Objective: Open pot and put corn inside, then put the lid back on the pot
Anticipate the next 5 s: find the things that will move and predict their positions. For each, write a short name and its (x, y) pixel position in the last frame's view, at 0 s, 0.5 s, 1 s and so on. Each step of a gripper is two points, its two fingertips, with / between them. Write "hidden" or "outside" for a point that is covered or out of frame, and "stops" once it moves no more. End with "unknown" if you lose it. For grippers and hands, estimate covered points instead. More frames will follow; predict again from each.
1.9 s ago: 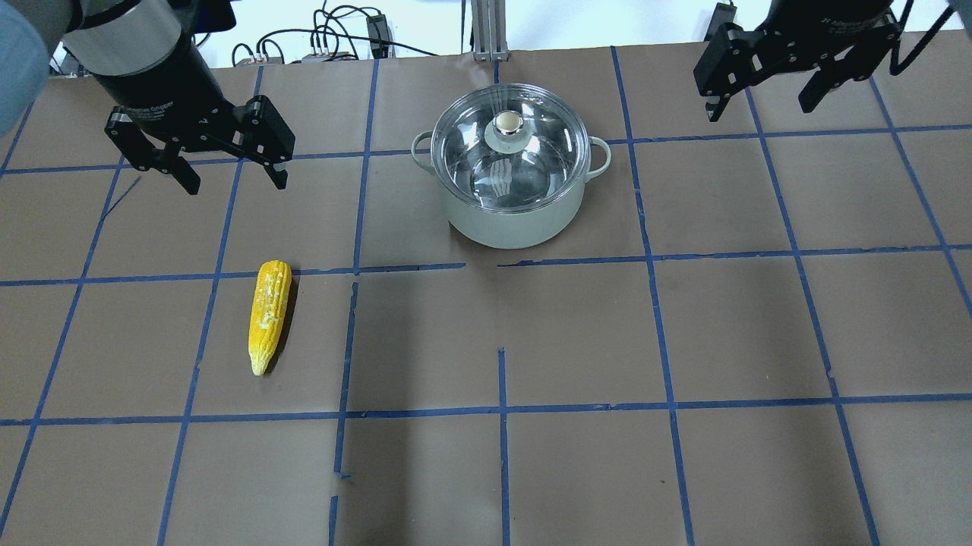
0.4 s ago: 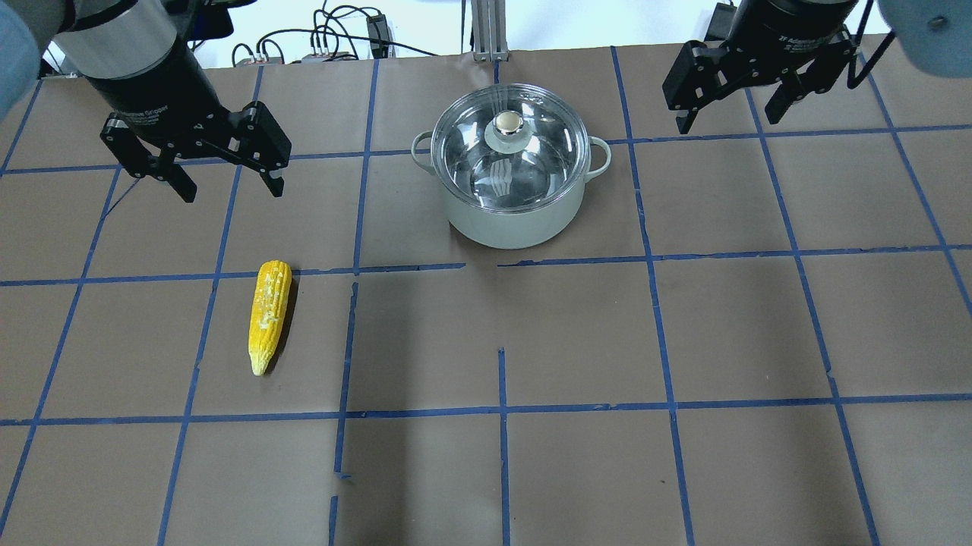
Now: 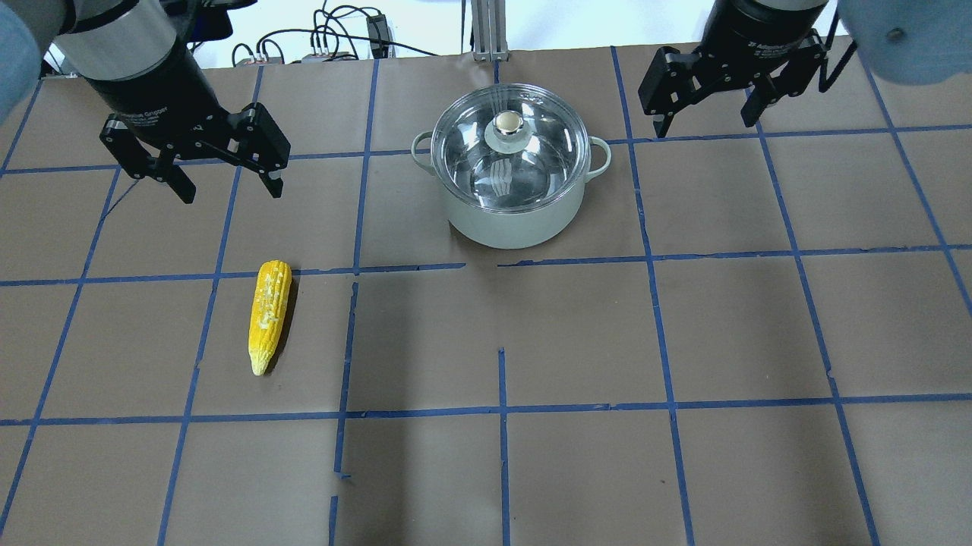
glass pot lid: (510, 144) (510, 144) (510, 144) (510, 144) (510, 144) (510, 144) (510, 144) (514, 143) (522, 133) (561, 107) (652, 85)
robot's right gripper: (661, 131)/(741, 122) (578, 113)/(649, 99) (499, 101)/(559, 87) (492, 99)/(548, 86) (490, 111)/(544, 98) (487, 125)/(539, 112) (485, 133)/(537, 119) (494, 127)/(533, 117) (499, 122)/(528, 114) (531, 86)/(563, 77) (649, 48)/(684, 39)

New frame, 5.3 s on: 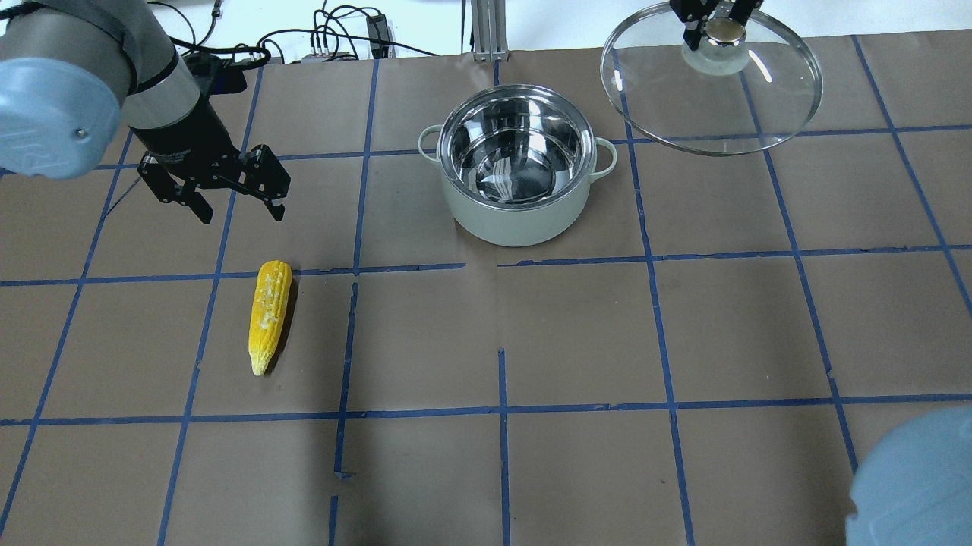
glass pot lid: (711, 79) (727, 80) (734, 79) (741, 76) (747, 74) (747, 74) (747, 73) (745, 73) (743, 73) (685, 76) (604, 104)
yellow corn cob: (269, 315) (269, 317) (267, 299) (264, 278) (261, 257) (345, 178) (444, 145) (491, 138) (518, 158) (528, 160) (530, 161)
robot's left gripper: (211, 217)/(277, 214) (218, 258)/(274, 259) (244, 298)/(293, 301) (260, 307)/(282, 308) (255, 253)/(279, 252) (332, 170)/(356, 168) (445, 128)/(470, 126) (485, 121)/(500, 120) (463, 116)/(516, 114) (394, 110)/(452, 108) (268, 141)/(334, 140)
robot's right gripper: (690, 45)/(728, 36) (706, 46)/(745, 38) (731, 42)/(771, 36) (731, 39)/(771, 33) (728, 39)/(768, 34) (729, 38)/(768, 33) (729, 37)/(769, 32) (727, 37)/(767, 32) (725, 37)/(765, 32) (678, 43)/(715, 38) (572, 76)/(606, 72)

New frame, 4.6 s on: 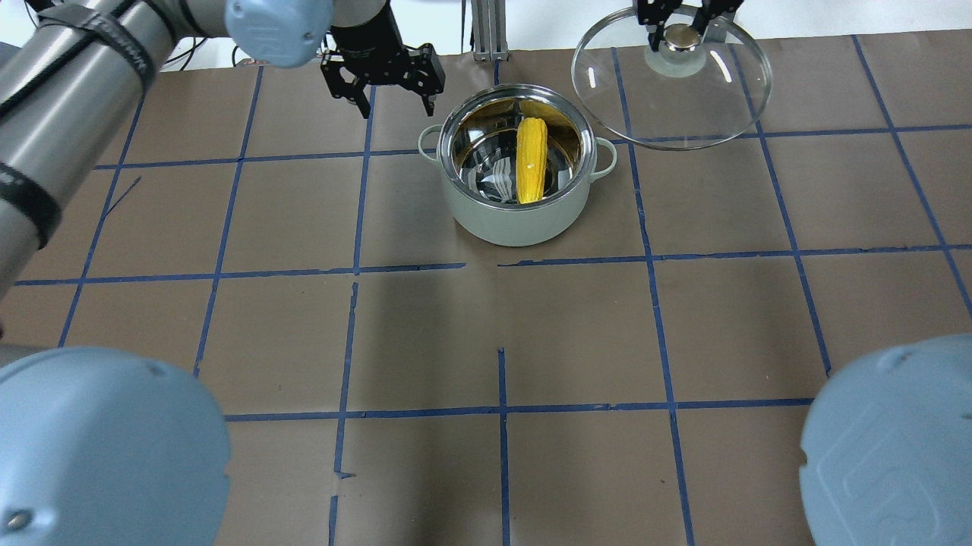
glass pot lid: (671, 77) (585, 112) (533, 134) (518, 142) stops
robot's left gripper: (367, 115)/(426, 112) (247, 145)/(317, 145) (222, 153)/(297, 153) (230, 165)/(304, 165) (231, 167)/(304, 168) (230, 167)/(303, 167) (229, 167)/(303, 167) (228, 167)/(302, 167) (221, 172)/(296, 172) stops
robot's right gripper: (654, 47)/(690, 43) (555, 86)/(588, 82) (510, 112)/(540, 107) (500, 119)/(529, 115) (499, 122)/(528, 118) (498, 121)/(527, 117) (485, 115)/(542, 108) (547, 66)/(609, 59) (658, 71)/(732, 65) (682, 131)/(765, 124) (688, 178)/(774, 170)

